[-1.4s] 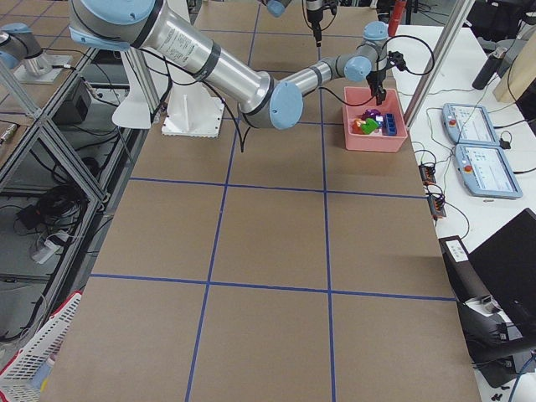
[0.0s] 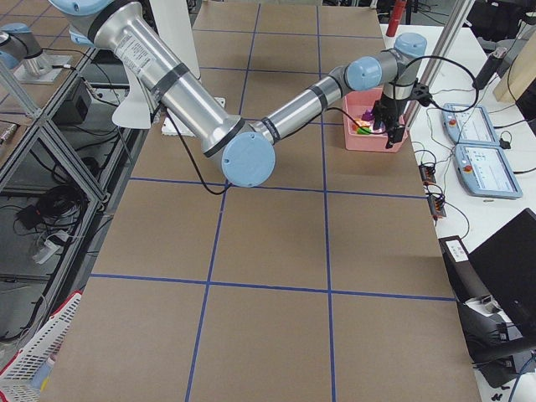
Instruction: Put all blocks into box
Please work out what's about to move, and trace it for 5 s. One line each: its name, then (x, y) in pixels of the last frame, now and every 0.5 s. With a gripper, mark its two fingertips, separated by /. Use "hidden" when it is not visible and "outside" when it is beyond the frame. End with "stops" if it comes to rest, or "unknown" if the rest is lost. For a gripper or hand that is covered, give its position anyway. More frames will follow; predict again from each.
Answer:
robot's right gripper: (376, 130)/(388, 147) (371, 175)/(383, 194) (354, 216)/(363, 240) (344, 221)/(345, 250) (313, 236)/(312, 266) (300, 251)/(301, 280) (300, 242)/(300, 271) (298, 241)/(298, 270) (297, 242)/(297, 272) (296, 244)/(296, 273) (292, 248)/(292, 277)

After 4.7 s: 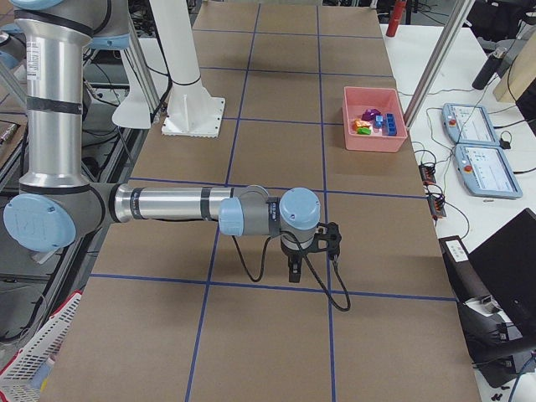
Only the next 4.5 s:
robot's right gripper: (294, 246)/(294, 276) (291, 249)/(291, 279) (287, 254)/(286, 284) (286, 255)/(286, 285) (287, 254)/(286, 284) (287, 253)/(286, 284) (287, 253)/(287, 283) (289, 252)/(288, 282) stops

